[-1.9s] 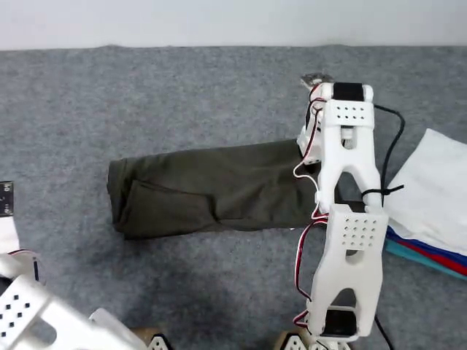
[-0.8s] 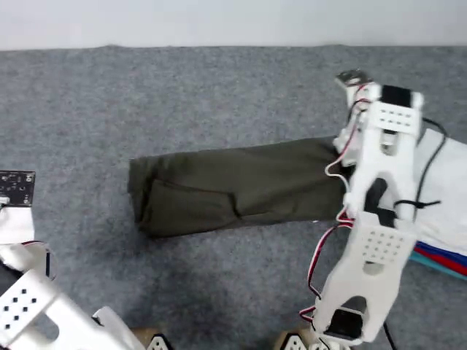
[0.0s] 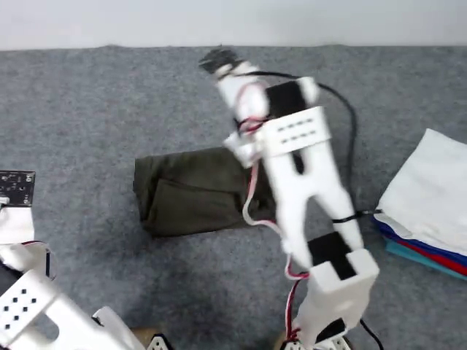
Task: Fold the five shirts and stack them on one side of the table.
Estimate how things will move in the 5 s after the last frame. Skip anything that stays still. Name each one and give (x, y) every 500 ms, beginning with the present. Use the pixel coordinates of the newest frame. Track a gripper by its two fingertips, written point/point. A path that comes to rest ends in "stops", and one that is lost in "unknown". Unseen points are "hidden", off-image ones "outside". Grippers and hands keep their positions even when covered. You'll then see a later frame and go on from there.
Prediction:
dark olive green shirt: (210, 187) (193, 190) (193, 190) (192, 190) (192, 190) (192, 190) (191, 190) (190, 190) (186, 190) (180, 191) (181, 191)
right gripper: (258, 165)/(264, 162) (185, 181)/(190, 177) (181, 187)/(186, 183) (177, 193)/(182, 188) (176, 194)/(182, 188) (186, 179)/(195, 171) (174, 165)/(179, 159) (167, 161)/(171, 155) (149, 168)/(154, 162) (142, 173)/(148, 166) (161, 178)/(169, 167)

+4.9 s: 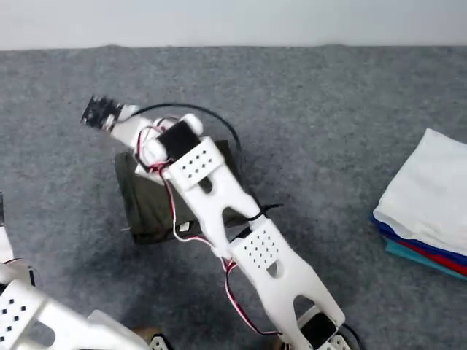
dark olive green shirt: (181, 191) (181, 191) (181, 192) (181, 192) (181, 192) (181, 192) (181, 192) (210, 193) (239, 194) (252, 173) (253, 171)
right gripper: (155, 171)/(162, 160) (180, 196)/(188, 187) (178, 212)/(185, 205) (155, 231)/(163, 223) (162, 235)/(170, 227) (189, 223)/(197, 216) (217, 212)/(224, 206) (257, 200)/(262, 193) (297, 187)/(300, 180) (303, 151)/(304, 144) (300, 144)/(309, 136)

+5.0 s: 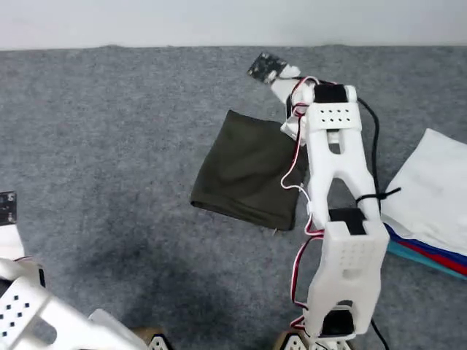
dark olive green shirt: (253, 171) (253, 171) (253, 171) (258, 170) (290, 166) (361, 147) (390, 158) (418, 169) (436, 176) stops
right gripper: (300, 144)/(309, 136) (279, 153)/(295, 151) (263, 161)/(282, 164) (269, 164)/(278, 164) (304, 159)/(311, 159) (359, 145)/(367, 147) (398, 163)/(405, 166) (437, 181)/(443, 185) (454, 175)/(463, 183) (449, 204)/(457, 210) outside

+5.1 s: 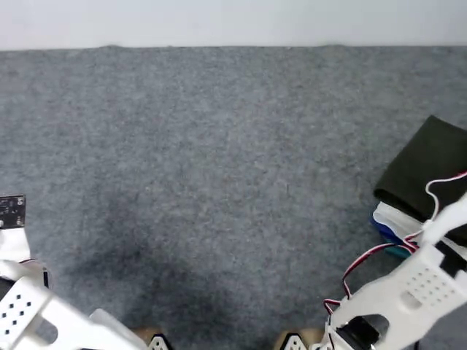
left gripper: outside outside outside outside outside outside (98, 201)/(106, 197) (117, 217)/(124, 214) (122, 225)/(128, 222) (123, 231)/(130, 229) (125, 237)/(132, 236)
right gripper: outside outside outside outside outside outside (349, 228)/(356, 230) (319, 238)/(326, 238) (312, 244)/(319, 243) (310, 249)/(318, 249) (308, 254)/(316, 254)

